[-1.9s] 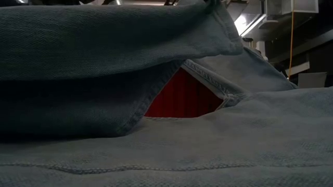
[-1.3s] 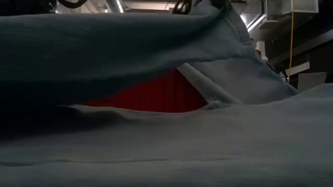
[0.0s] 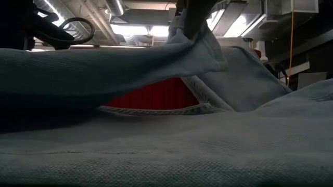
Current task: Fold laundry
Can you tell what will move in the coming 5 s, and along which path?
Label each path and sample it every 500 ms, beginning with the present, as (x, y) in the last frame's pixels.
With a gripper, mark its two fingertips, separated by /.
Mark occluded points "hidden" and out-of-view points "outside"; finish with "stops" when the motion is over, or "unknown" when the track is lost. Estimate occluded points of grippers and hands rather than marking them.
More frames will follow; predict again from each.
light blue jeans: (169, 117) (169, 117) (169, 119) (175, 125) (177, 126) (178, 127) (177, 127) (177, 127) (176, 127) (176, 127) (173, 121)
robot's left gripper: outside outside outside outside (1, 98)/outside (3, 98)/(3, 99) outside outside outside outside outside
robot's right gripper: (188, 36)/(188, 37) (188, 35)/(186, 40) (193, 44)/(189, 50) (230, 54)/(223, 57) (278, 89)/(264, 91) (297, 138)/(285, 136) (292, 73)/(278, 78) (274, 98)/(260, 98) (256, 117)/(243, 114) (230, 109)/(226, 110) (234, 52)/(234, 53)

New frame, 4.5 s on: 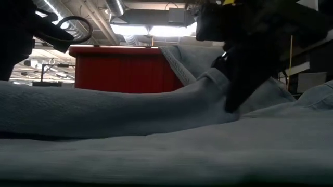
light blue jeans: (176, 127) (173, 121) (170, 115) (183, 122) (187, 131) (187, 131) (186, 130) (184, 128) stops
robot's left gripper: outside outside outside outside outside outside outside (1, 84)/(0, 89) (39, 80)/(44, 84) (10, 61)/(16, 61) outside
robot's right gripper: (230, 109)/(226, 110) (234, 52)/(234, 53) (258, 23)/(257, 25) (262, 22)/(250, 43) (219, 54)/(213, 65) (222, 59)/(216, 69) (226, 62)/(218, 70) (213, 71)/(207, 76) (202, 77)/(198, 79) (203, 77)/(198, 80) (199, 82)/(194, 84)

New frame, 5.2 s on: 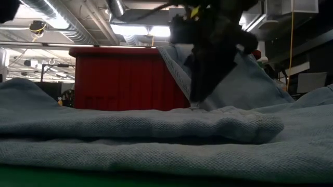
robot's left gripper: outside outside outside (1, 69)/(13, 70) (14, 83)/(25, 85) outside/(8, 120) (2, 74)/(12, 71) outside/(7, 66) (13, 99)/(23, 99) (17, 101)/(25, 102) outside
robot's right gripper: (198, 101)/(193, 101) (200, 131)/(195, 128) (203, 126)/(198, 124) (201, 116)/(195, 115) (216, 116)/(208, 115) (221, 76)/(213, 79) (234, 23)/(226, 31) (261, 25)/(252, 33) (266, 44)/(257, 50) (263, 42)/(254, 49) (262, 42)/(253, 48)

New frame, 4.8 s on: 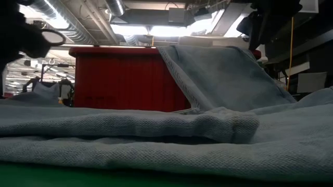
light blue jeans: (186, 127) (186, 127) (186, 127) (186, 127) (186, 127) (177, 124) (159, 114) (192, 112) (226, 110) (248, 109) (253, 110)
robot's right gripper: (262, 42)/(253, 48) (262, 42)/(253, 48) (262, 42)/(253, 48) (262, 42)/(253, 49) (262, 42)/(253, 49) (265, 32)/(256, 39) (268, 6)/(259, 16) outside/(260, 6) outside outside outside

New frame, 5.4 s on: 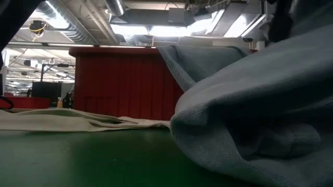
light blue jeans: (258, 110) (255, 114) (252, 117) (249, 122) (249, 122) (249, 122) (249, 122) (249, 122) (250, 120) (255, 116) (255, 117)
robot's left gripper: outside outside outside outside (329, 24)/(329, 23) (262, 25)/(262, 25) (264, 25)/(264, 24) (241, 71)/(241, 71) (221, 119)/(221, 119) (230, 105)/(230, 105) (259, 43)/(259, 42)

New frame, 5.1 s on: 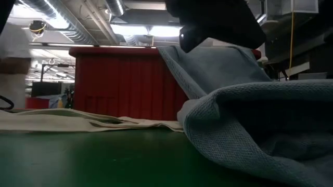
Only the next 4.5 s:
light blue jeans: (255, 117) (255, 117) (250, 126) stops
robot's left gripper: (260, 42)/(260, 41) (247, 69)/(247, 69) (256, 172)/(256, 172) (238, 19)/(238, 19) (174, 3)/(174, 3) (160, 34)/(162, 33) (155, 51)/(160, 48) (149, 56)/(156, 52) (157, 51)/(162, 46) (160, 53)/(163, 50)

